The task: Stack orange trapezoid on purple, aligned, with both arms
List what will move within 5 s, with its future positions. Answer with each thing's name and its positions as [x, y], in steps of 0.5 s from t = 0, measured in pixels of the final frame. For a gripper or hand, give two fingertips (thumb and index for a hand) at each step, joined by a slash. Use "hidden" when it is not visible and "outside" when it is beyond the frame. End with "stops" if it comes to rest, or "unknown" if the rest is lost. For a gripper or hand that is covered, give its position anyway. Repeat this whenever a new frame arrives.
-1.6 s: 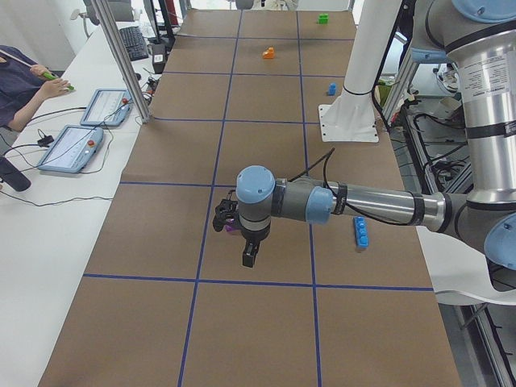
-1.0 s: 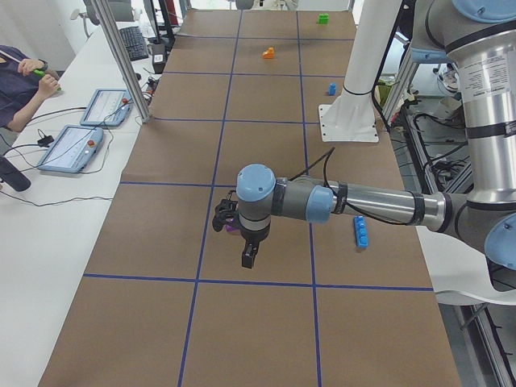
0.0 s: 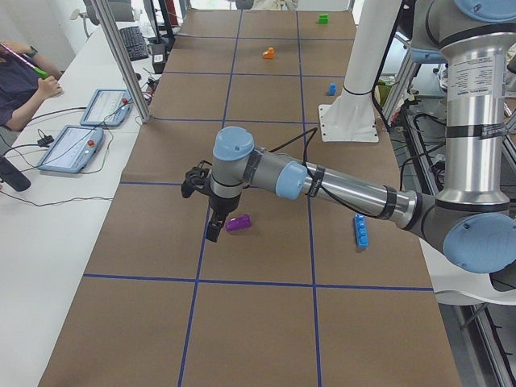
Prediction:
purple trapezoid block: [238, 223] [238, 223] [238, 223] [238, 223] [238, 223] [237, 219] [233, 208] [230, 196] [232, 175] [238, 147] [244, 119]
hand on the left: [6, 45]/[2, 50] [8, 47]/[6, 52] [10, 48]/[10, 54] [13, 51]/[15, 58] [18, 58]/[21, 66] [22, 63]/[26, 71] [22, 64]/[27, 72] stops
hand on the right: [43, 78]/[54, 78] [44, 77]/[56, 78] [46, 75]/[57, 77] [49, 74]/[59, 77] [52, 75]/[61, 79] stops
robot's left gripper: [214, 241]/[225, 217] [201, 227]/[212, 204] [215, 213]/[221, 190] [233, 214]/[234, 194] [243, 225]/[243, 206] [245, 232]/[245, 212] [245, 229]/[245, 217] [237, 209]/[238, 202] [234, 166]/[234, 160] [244, 129]/[245, 124] [250, 120]/[251, 115]
robot's right gripper: [244, 2]/outside [244, 5]/outside [242, 16]/[236, 9] [242, 20]/[236, 12] stops

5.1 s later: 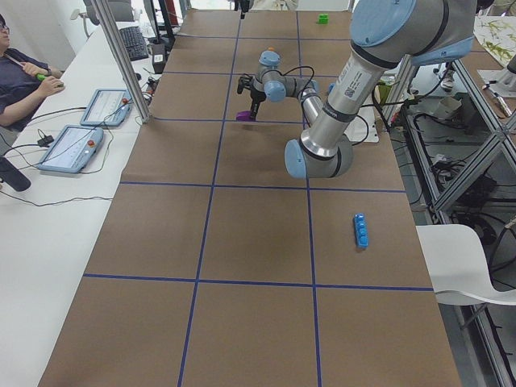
purple trapezoid block: [245, 116] [248, 117] [252, 118] [254, 119] stops
robot's left gripper: [251, 120]/[252, 115] [257, 121]/[258, 116] [259, 122]/[260, 118] [259, 122]/[260, 118] [261, 122]/[262, 118] [261, 123]/[262, 118] [261, 123]/[263, 114] [256, 109]/[260, 96] [244, 123]/[253, 109] [229, 150]/[242, 136] [230, 150]/[242, 136]
robot's right gripper: [242, 20]/[236, 13] [242, 20]/[236, 13] [242, 20]/[236, 13] [242, 20]/[236, 13] [243, 20]/[236, 13] [243, 20]/[237, 13] [243, 21]/[237, 13] [244, 24]/[239, 17] [254, 33]/[252, 27] [263, 45]/[264, 39] [267, 56]/[267, 49]

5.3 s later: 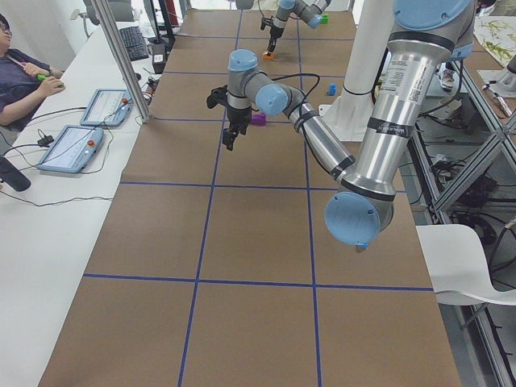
orange trapezoid block: [268, 53] [268, 53] [263, 57] [255, 62] [247, 68] [251, 86] [256, 106] [258, 108] [259, 110] stops
stick with green handle: [26, 68] [26, 68] [25, 66] [25, 62] [24, 59] [26, 56] [29, 53] [30, 51] stops
hand on the left: [23, 65]/[29, 74] [23, 65]/[29, 74] [23, 63]/[29, 72] [23, 60]/[29, 68] [23, 57]/[28, 65] [25, 54]/[27, 61] [27, 52]/[25, 56] [28, 52]/[28, 57] [29, 52]/[32, 58] stops
hand on the right: [53, 77]/[61, 81] [53, 77]/[61, 81] [52, 77]/[60, 80] [50, 75]/[58, 79] [48, 74]/[57, 78] [42, 74]/[51, 75] [36, 73]/[44, 73] [38, 75]/[46, 75] [40, 76]/[48, 76] stops
robot's left gripper: [230, 150]/[243, 136] [230, 150]/[243, 136] [234, 159]/[245, 144] [235, 185]/[245, 168] [231, 231]/[245, 209] [231, 249]/[246, 225] [235, 252]/[249, 227] stops
robot's right gripper: [268, 58]/[268, 53] [268, 58]/[268, 54] [266, 58]/[267, 55] [255, 63]/[255, 60] [246, 69]/[246, 66] [253, 88]/[254, 85] [254, 106]/[256, 102] [257, 110]/[259, 106] stops

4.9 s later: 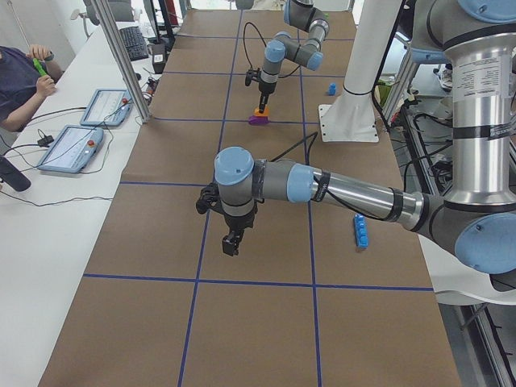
stick with green handle: [31, 48] [31, 48] [31, 48] [31, 48] [31, 48] [28, 52] [25, 57] [22, 62] stops
hand on the left: [29, 55]/[35, 59] [29, 55]/[35, 59] [29, 56]/[35, 60] [29, 56]/[35, 60] [29, 56]/[35, 60] [26, 58]/[32, 61] [21, 63]/[27, 64] [17, 66]/[23, 66] stops
robot's left gripper: [235, 252]/[249, 228] [235, 253]/[249, 228] [235, 253]/[249, 228] [235, 252]/[249, 228] [235, 252]/[249, 227] [238, 258]/[251, 232] [244, 272]/[253, 243] stops
robot's right gripper: [260, 113]/[261, 108] [260, 114]/[261, 109] [261, 115]/[262, 110] [261, 118]/[262, 111] [259, 115]/[260, 105] [248, 87]/[249, 77] [241, 48]/[239, 40] [240, 13]/[237, 6] [254, 5]/outside [264, 9]/[262, 3] [266, 9]/[263, 3]

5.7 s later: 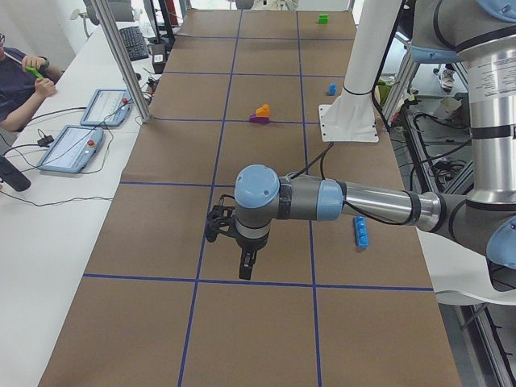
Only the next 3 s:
hand on the left: [22, 65]/[24, 70] [22, 65]/[24, 70] [22, 65]/[24, 70] [23, 66]/[24, 71] [27, 67]/[28, 73] [30, 69]/[33, 75] [33, 70]/[36, 77]

